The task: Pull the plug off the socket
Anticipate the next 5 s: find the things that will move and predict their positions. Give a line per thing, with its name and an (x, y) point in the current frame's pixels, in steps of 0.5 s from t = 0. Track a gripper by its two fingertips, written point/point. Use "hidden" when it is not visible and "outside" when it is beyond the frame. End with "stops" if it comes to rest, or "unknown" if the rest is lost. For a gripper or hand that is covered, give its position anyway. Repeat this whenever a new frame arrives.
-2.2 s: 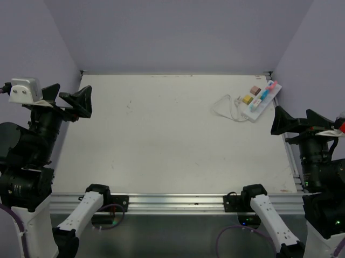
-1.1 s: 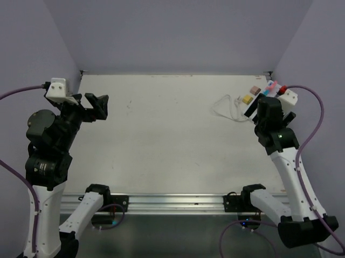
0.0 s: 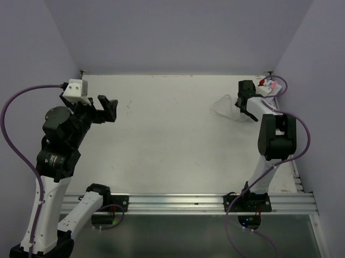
white power strip: (262, 101) (262, 101) (261, 101) (254, 102) (219, 109) (176, 124) (156, 142) (154, 143) (151, 140) (148, 139) (147, 139)
pink plug: (272, 86) (272, 86) (272, 86) (264, 86) (224, 89) (170, 107) (143, 126) (141, 127) (139, 124) (136, 123) (135, 123)
blue plug: hidden hidden hidden hidden hidden (178, 118) (157, 134) (156, 135) (152, 132) (149, 131) (148, 131)
robot's left gripper: (93, 98)/(117, 100) (95, 97)/(118, 98) (95, 97)/(119, 99) (94, 98)/(117, 100) (94, 100)/(117, 103) (100, 108)/(122, 111) (106, 120)/(126, 119) (116, 131)/(131, 121) (133, 127)/(143, 116) (135, 125)/(144, 117) (132, 125)/(142, 116)
robot's right gripper: (245, 107)/(258, 117) (245, 108)/(258, 118) (244, 110)/(256, 118) (242, 113)/(255, 120) (213, 123)/(229, 125) (183, 144)/(196, 137) (174, 156)/(183, 144) (174, 157)/(183, 144) (169, 154)/(179, 141) (166, 152)/(175, 140) (166, 156)/(175, 142)

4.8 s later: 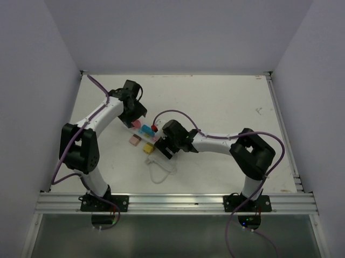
white power strip: (147, 139) (147, 139) (147, 139) (147, 139) (146, 139) (145, 137) (143, 135) (140, 132) (139, 130) stops
pink plug: (135, 123) (135, 123) (135, 123) (135, 123) (134, 123) (133, 121) (131, 119) (128, 116) (127, 113) (128, 112) (129, 111)
blue plug: (148, 131) (148, 131) (148, 131) (148, 131) (147, 130) (146, 129) (144, 127) (141, 124) (140, 121) stops
robot's left gripper: (134, 126)/(143, 117) (131, 124)/(141, 114) (131, 124)/(142, 114) (131, 124)/(142, 114) (131, 125)/(141, 116) (133, 125)/(138, 121) (133, 121)/(135, 119) (130, 117)/(132, 115) (129, 114)/(130, 113) stops
robot's right gripper: (165, 153)/(174, 140) (166, 157)/(175, 143) (165, 155)/(174, 141) (164, 154)/(174, 140) (164, 153)/(172, 140) (163, 152)/(171, 139) (160, 150)/(169, 138) (157, 148)/(166, 135) stops

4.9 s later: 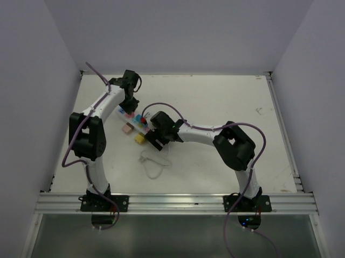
white power strip: (140, 128) (140, 128) (141, 128) (141, 128) (142, 128) (147, 127) stops
pink plug: (128, 111) (130, 110) (130, 106) (126, 95) (115, 98) (108, 99) (113, 104) (113, 105) hidden (112, 104) (112, 104)
blue plug: (141, 120) (142, 120) (142, 120) (142, 120) (144, 121) (149, 120) stops
robot's left gripper: (131, 113)/(132, 112) (130, 114)/(132, 112) (133, 113)/(135, 112) (128, 97)/(130, 96) (116, 100)/(118, 99) (110, 101)/(111, 100) (109, 109)/(118, 97) (102, 111)/(111, 98) (131, 114)/(142, 102) (145, 124)/(154, 115) (148, 124)/(152, 120)
robot's right gripper: (157, 146)/(166, 134) (157, 146)/(166, 134) (158, 146)/(167, 134) (158, 146)/(167, 134) (160, 146)/(170, 134) (164, 145)/(174, 135) stops

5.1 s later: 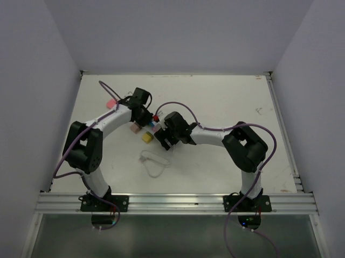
white power strip: (147, 127) (147, 125) (143, 122) (140, 121) stops
blue plug: (149, 120) (149, 118) (144, 115) (141, 113) (141, 113) (144, 115) (143, 115) (141, 113) (142, 113) (140, 100) (125, 97)
robot's left gripper: (149, 123)/(151, 121) (149, 121)/(151, 119) (145, 118)/(147, 116) (141, 115)/(143, 113) (142, 116)/(144, 114) (144, 117)/(146, 115) (142, 116)/(144, 114) (141, 115)/(143, 113) (142, 114)/(145, 113) (140, 97)/(142, 95) (116, 95)/(118, 93)
robot's right gripper: (164, 145)/(174, 134) (163, 144)/(173, 133) (160, 143)/(170, 132) (157, 142)/(166, 131) stops

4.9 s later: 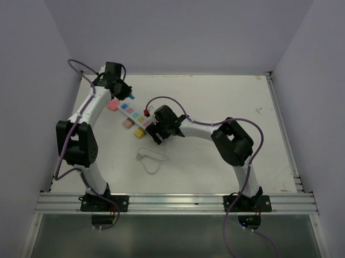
white power strip: (140, 122) (139, 122) (139, 123) (139, 123) (142, 129) (145, 133) (146, 133) (149, 138) (153, 148) stops
blue plug: (129, 94) (112, 106) (102, 114) (102, 120) (102, 122) (102, 122) (102, 122) (102, 122) hidden (102, 122) (102, 122)
white plug: hidden hidden hidden hidden hidden (162, 136) (162, 136) (165, 138) (170, 146) stops
robot's left gripper: (128, 95)/(130, 93) (101, 108)/(103, 105) (102, 115)/(104, 113) (99, 126)/(105, 115) (91, 126)/(99, 112) (107, 104)/(123, 96) (122, 110)/(137, 106) (120, 125)/(133, 119) (119, 140)/(133, 131) (129, 131)/(147, 132) (128, 138)/(145, 137)
robot's right gripper: (157, 143)/(166, 132) (156, 143)/(166, 132) (156, 143)/(166, 132) (156, 143)/(166, 132) (159, 147)/(168, 135) (170, 157)/(181, 145) (178, 149)/(192, 138) (180, 148)/(196, 137) (183, 151)/(198, 139) (185, 153)/(199, 141) (180, 155)/(189, 144)

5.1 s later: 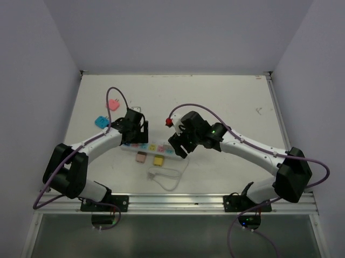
white plug: (170, 146) hidden hidden hidden hidden hidden hidden hidden (198, 121) (199, 120) (198, 115)
robot's left gripper: (128, 140)/(145, 140) (129, 140)/(146, 140) (130, 140)/(146, 140) (131, 139)/(146, 138) (130, 142)/(147, 140) (131, 144)/(148, 144) (135, 142)/(150, 141) (136, 139)/(151, 139) (138, 138)/(153, 137) stops
robot's right gripper: (176, 153)/(184, 142) (168, 151)/(172, 141) (168, 148)/(169, 145) (167, 147)/(168, 145) (166, 148)/(167, 145) (166, 148)/(167, 145) (166, 147)/(168, 145) (166, 146)/(168, 143) (184, 131)/(186, 129) (199, 118)/(201, 119) (194, 109)/(204, 113)

